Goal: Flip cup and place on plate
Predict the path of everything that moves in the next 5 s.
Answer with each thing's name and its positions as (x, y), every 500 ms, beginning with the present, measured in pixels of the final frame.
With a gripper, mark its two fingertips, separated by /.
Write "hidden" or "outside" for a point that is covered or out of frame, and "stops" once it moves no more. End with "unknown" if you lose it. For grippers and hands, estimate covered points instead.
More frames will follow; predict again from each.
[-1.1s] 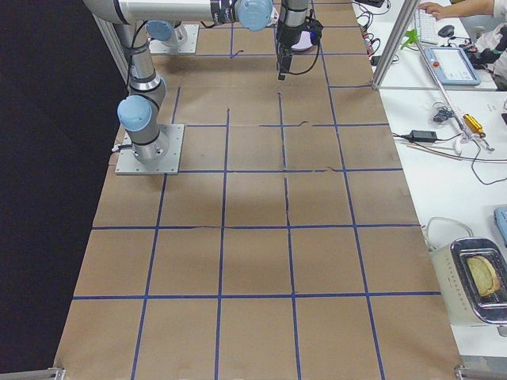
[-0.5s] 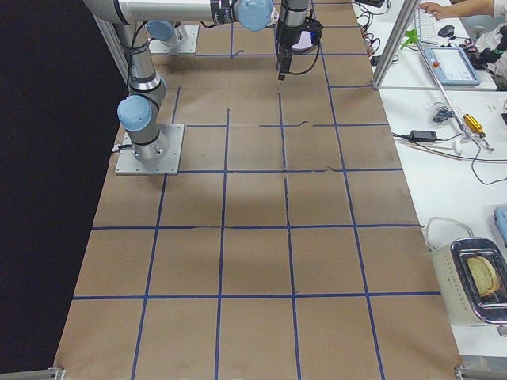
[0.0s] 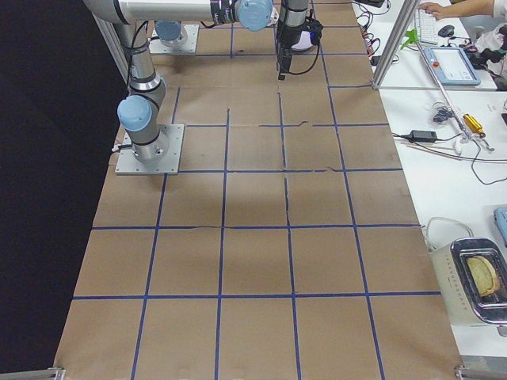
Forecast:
right gripper: outside outside outside (271, 17)/(271, 10) (272, 17)/(272, 11) (273, 17)/(273, 12) (274, 14)/(274, 8) (278, 12)/(278, 7) (286, 13)/(286, 7) (294, 16)/(294, 10) (299, 24)/(299, 18)

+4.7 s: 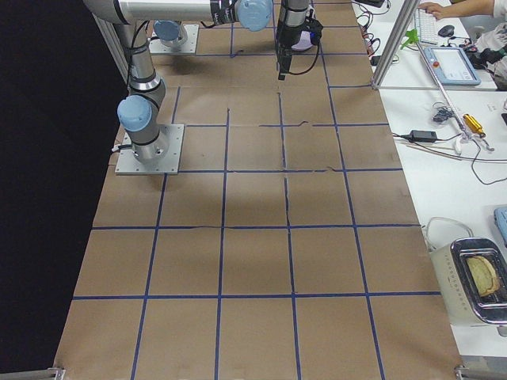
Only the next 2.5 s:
right gripper: (299, 19)/(299, 13) (300, 27)/(300, 22) (302, 36)/(302, 30) (302, 37)/(302, 30) (302, 37)/(302, 29) outside

